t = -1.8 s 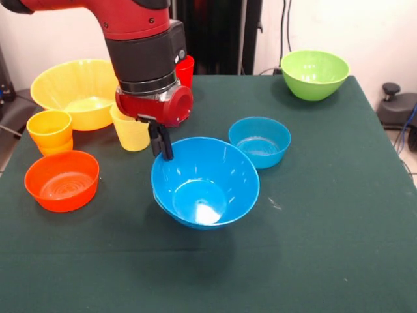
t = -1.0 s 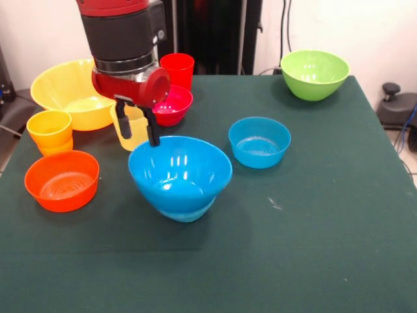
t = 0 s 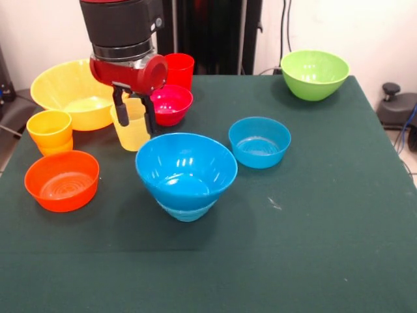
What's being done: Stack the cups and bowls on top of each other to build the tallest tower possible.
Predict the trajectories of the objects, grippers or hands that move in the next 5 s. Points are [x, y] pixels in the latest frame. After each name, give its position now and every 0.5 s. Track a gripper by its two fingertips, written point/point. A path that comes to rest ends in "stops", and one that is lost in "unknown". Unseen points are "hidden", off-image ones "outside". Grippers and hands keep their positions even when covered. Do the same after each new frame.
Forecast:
gripper: [149, 133]/[128, 127] [157, 128]/[137, 122] [189, 109]/[166, 104] [203, 102]/[179, 97] [179, 96]/[157, 90] [159, 90]/[140, 84] [154, 85]/[136, 79] [144, 78]/[126, 72] [130, 78]/[113, 72] [120, 78]/[103, 72] [138, 88]/[120, 83]

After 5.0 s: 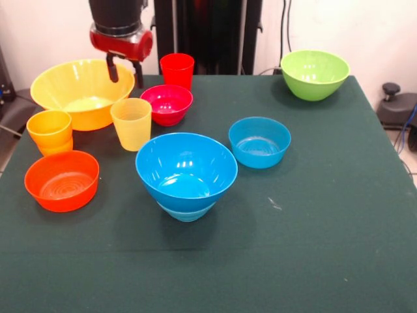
small pink bowl: [167, 105] [167, 105] [167, 105] [166, 104] [165, 104] [165, 104] [165, 104] [165, 104] [165, 104] [164, 104] [158, 104]
gripper: [138, 88]/[120, 82] [161, 96]/[143, 92] [182, 107]/[164, 104] [187, 108]/[168, 106] [178, 107]/[160, 105] [155, 101]/[137, 97] [135, 94]/[117, 89] [130, 92]/[113, 87] [135, 95]/[117, 91] stops

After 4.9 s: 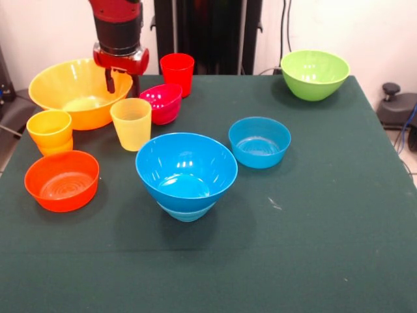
large yellow bowl: [81, 94] [88, 85] [90, 81] [82, 85] [76, 88] [77, 87] [86, 87] [95, 85] [97, 78] [93, 58] [90, 44]
small pink bowl: [159, 104] [152, 101] [148, 99] stops
gripper: [135, 97]/[117, 93] [140, 98]/[122, 94] [142, 97]/[128, 95] [130, 95]/[124, 93] [125, 93]/[121, 92] [121, 89]/[121, 89] [129, 89]/[129, 89] [138, 85]/[138, 85] [140, 78]/[140, 78] [136, 58]/[136, 58] [137, 45]/[137, 45]

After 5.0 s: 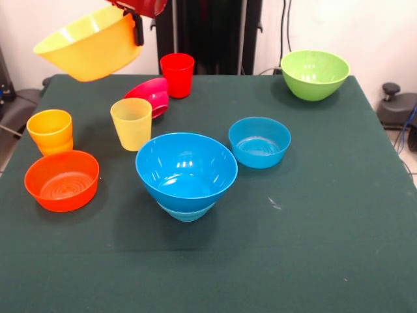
large yellow bowl: [90, 44] [93, 53] [105, 71] [126, 86] [155, 103] [169, 112] [164, 115] [152, 79] [140, 51] [148, 52] [156, 75]
gripper: [137, 45]/[137, 45] [142, 53]/[142, 53] [158, 70]/[158, 70] [180, 86]/[180, 86] [210, 104]/[210, 104] [224, 120]/[224, 120] [214, 127]/[214, 127] [207, 88]/[207, 88] [201, 52]/[201, 52] [211, 53]/[211, 53] [218, 83]/[218, 83]

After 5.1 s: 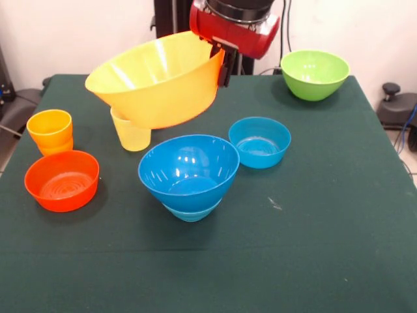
large blue bowl: [189, 173] [189, 173] [189, 173] [187, 173] [182, 173] [179, 177] stops
small light blue bowl: [190, 196] [190, 196] [190, 196] [190, 196] [187, 197] [182, 200] stops
large yellow bowl: [157, 80] [150, 98] [156, 115] [161, 127] [164, 133] [168, 135] [174, 139] [176, 148] stops
gripper: [217, 86]/[217, 86] [210, 104]/[210, 104] [214, 122]/[214, 122] [220, 138]/[220, 138] [219, 146]/[219, 146] [227, 144]/[227, 144] [235, 146]/[235, 146] [245, 151]/[219, 138] [244, 150]/[219, 136] [253, 146]/[227, 133] [275, 119]/[248, 107]

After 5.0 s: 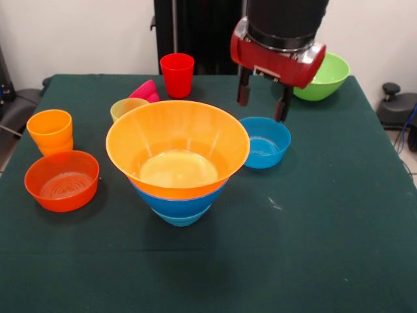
gripper: [274, 120]/[247, 108] [287, 105]/[260, 94] [300, 108]/[274, 98] [302, 108]/[277, 98] [289, 114]/[265, 104] [283, 116]/[259, 106] [278, 115]/[254, 104] [258, 103]/[235, 92] [228, 89]/[208, 78] [226, 71]/[207, 60] [236, 58]/[217, 47]

